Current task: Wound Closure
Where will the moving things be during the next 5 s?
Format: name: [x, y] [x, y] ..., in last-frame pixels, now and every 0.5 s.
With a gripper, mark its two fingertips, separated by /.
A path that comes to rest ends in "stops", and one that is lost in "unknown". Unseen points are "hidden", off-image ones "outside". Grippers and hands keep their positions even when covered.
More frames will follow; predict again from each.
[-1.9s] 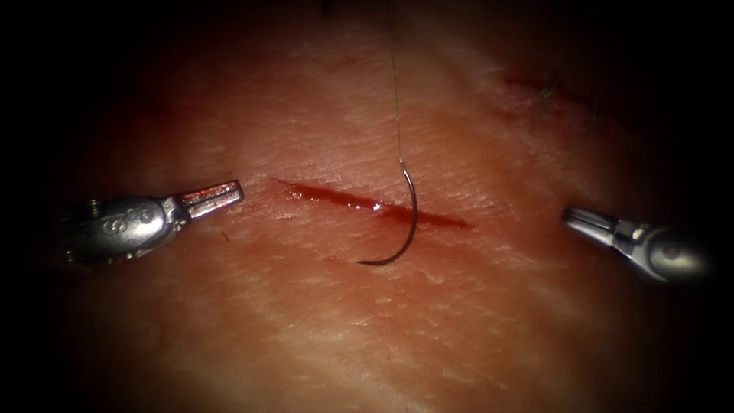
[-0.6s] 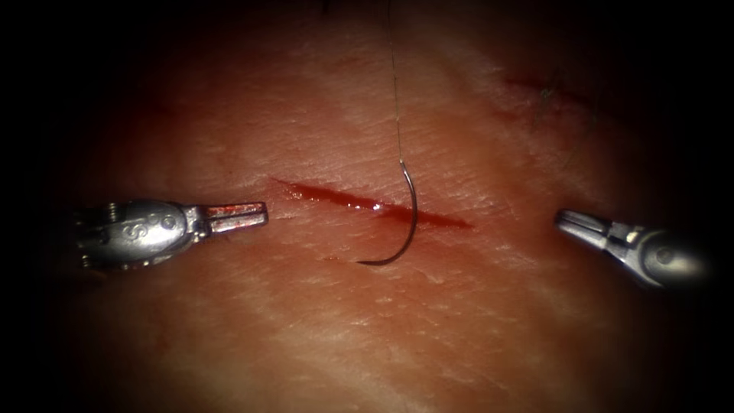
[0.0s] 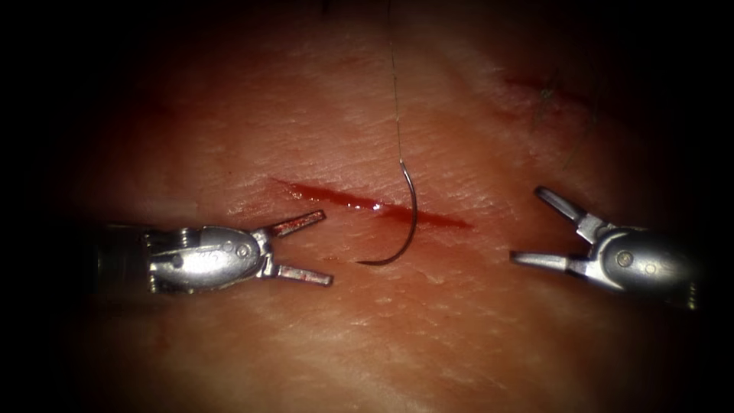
curved suture needle with thread: [401, 220] [401, 220] [401, 220] [412, 219] [409, 214] [398, 206] [386, 196] [378, 188] [373, 187] stops
left gripper: [323, 215]/[333, 280] [364, 234]/[370, 297] [381, 229]/[387, 293] [388, 243]/[391, 272] [382, 247]/[384, 263] [367, 245]/[370, 262] [358, 240]/[361, 256] [354, 234]/[358, 250] [356, 237]/[359, 253] stops
right gripper: [537, 189]/[510, 257] [538, 192]/[512, 258] [536, 193]/[509, 259] [534, 195]/[507, 262] [521, 183]/[495, 246] [499, 162]/[476, 219] [477, 149]/[454, 199] [448, 138]/[421, 180] [410, 136]/[380, 177] [378, 134]/[347, 174] [373, 133]/[342, 173]

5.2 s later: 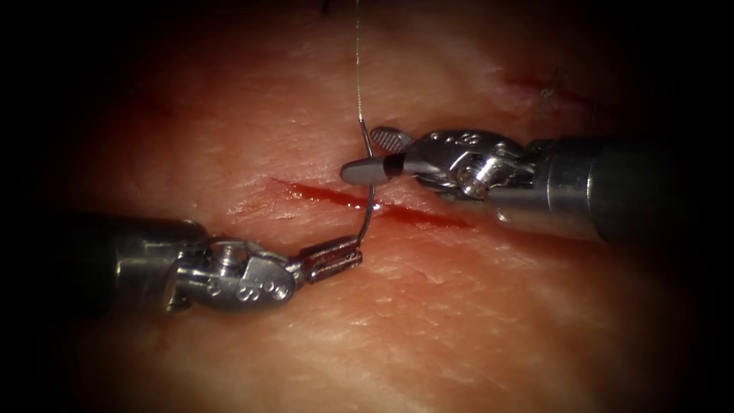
curved suture needle with thread: [369, 188] [370, 190] [389, 202] [392, 197] [389, 175] [369, 147] [344, 123] [333, 110] [331, 104] [326, 104] [322, 108]
left gripper: [358, 241]/[361, 257] [359, 242]/[362, 259] [341, 208]/[353, 270] [308, 206]/[317, 295] [300, 214]/[303, 260] [303, 218]/[304, 230] [305, 220]/[305, 230] stops
right gripper: [372, 133]/[341, 172] [352, 147]/[338, 164] [366, 140]/[358, 153] [364, 130]/[359, 144] [361, 112]/[356, 126] [341, 88]/[336, 104] [315, 68]/[311, 86] [306, 58]/[302, 76] [305, 53]/[301, 71] [301, 56]/[298, 73] [297, 64]/[294, 80]

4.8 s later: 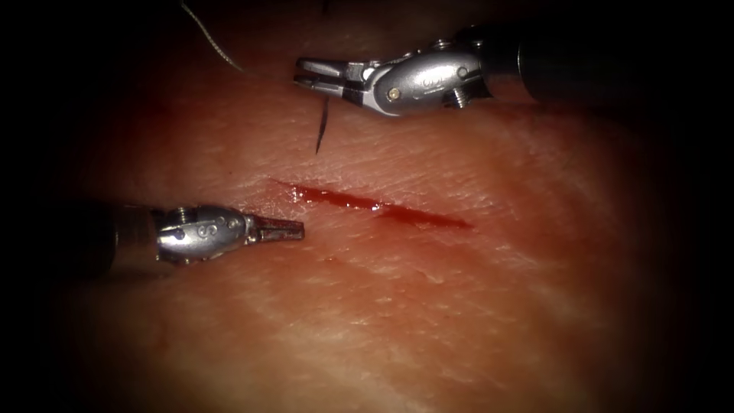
curved suture needle with thread: [322, 108] [321, 109] [321, 111] [319, 114] [317, 122] [314, 130] [309, 136] [308, 140] [306, 146] [303, 157] [301, 178]
right gripper: [297, 63]/[295, 79] [296, 66]/[294, 82] [295, 68]/[292, 84] [292, 72]/[290, 89] [286, 85]/[284, 101] [279, 97]/[278, 113] [274, 105]/[274, 120] [271, 112]/[272, 127] [270, 120]/[271, 135] [268, 134]/[270, 148] [267, 168]/[270, 181]

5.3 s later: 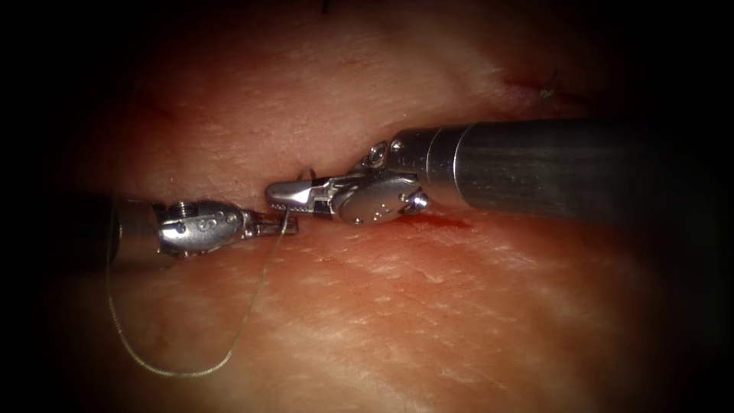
curved suture needle with thread: [300, 192] [303, 203] [304, 202] [305, 187] [313, 174] [318, 168] [317, 165] [317, 161] stops
right gripper: [266, 192]/[270, 203] [269, 207]/[273, 219] [270, 204]/[274, 216] [273, 179]/[276, 192] [285, 154]/[285, 169] [292, 144]/[289, 159] [292, 139]/[289, 153] [294, 127]/[291, 142] [297, 113]/[294, 129] [300, 100]/[297, 116] [293, 106]/[291, 122]

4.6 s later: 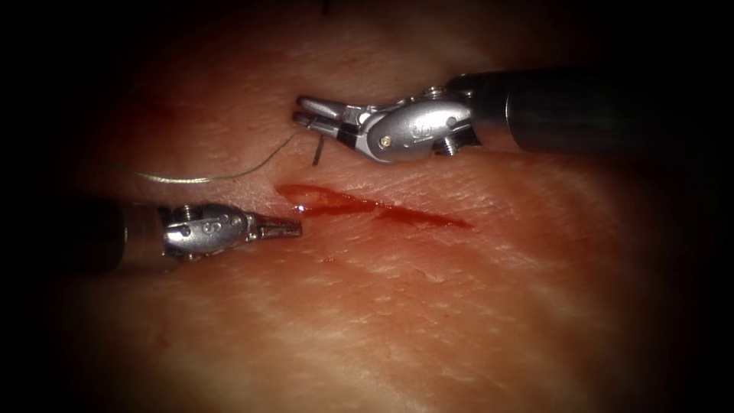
curved suture needle with thread: [317, 156] [314, 158] [312, 159] [314, 156] [313, 159] [314, 154] [310, 150] [302, 157] [300, 167] [302, 177] [306, 188]
right gripper: [296, 101]/[294, 117] [293, 107]/[290, 123] [290, 108]/[286, 124] [288, 96]/[285, 113] [289, 101]/[286, 118] [299, 90]/[295, 108] [291, 82]/[286, 98] [279, 97]/[274, 110] [276, 111]/[271, 124] [275, 112]/[266, 142] [274, 112]/[259, 161]

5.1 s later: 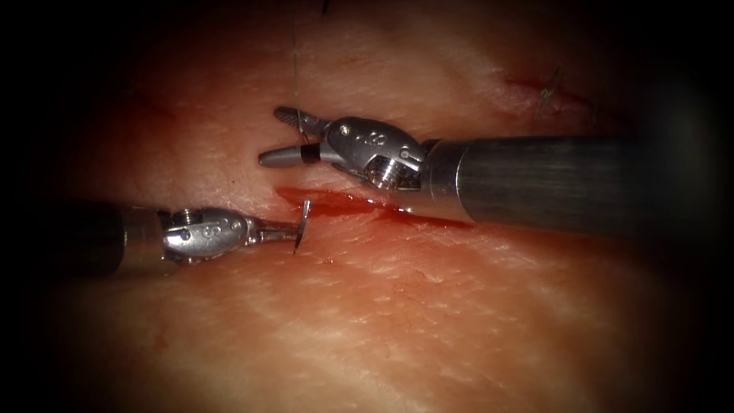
curved suture needle with thread: [306, 188] [305, 193] [312, 184] [300, 195] [307, 198] [307, 195] [307, 187] [312, 186] [314, 197] [309, 213] [302, 209]
left gripper: [300, 227]/[300, 236] [300, 228]/[300, 237] [302, 227]/[302, 237] [299, 229]/[299, 239] [290, 231]/[291, 240] [297, 211]/[303, 257] [302, 209]/[309, 247] [313, 207]/[319, 239] [316, 226]/[320, 245] [307, 247]/[308, 262] [296, 246]/[296, 263]
right gripper: [274, 111]/[258, 158] [276, 123]/[270, 138] [280, 114]/[274, 128] [271, 131]/[264, 145] [276, 127]/[262, 162] [320, 122]/[307, 156] [334, 128]/[323, 163] [332, 142]/[321, 176] [337, 146]/[326, 181] [345, 151]/[336, 188] [345, 165]/[338, 203]

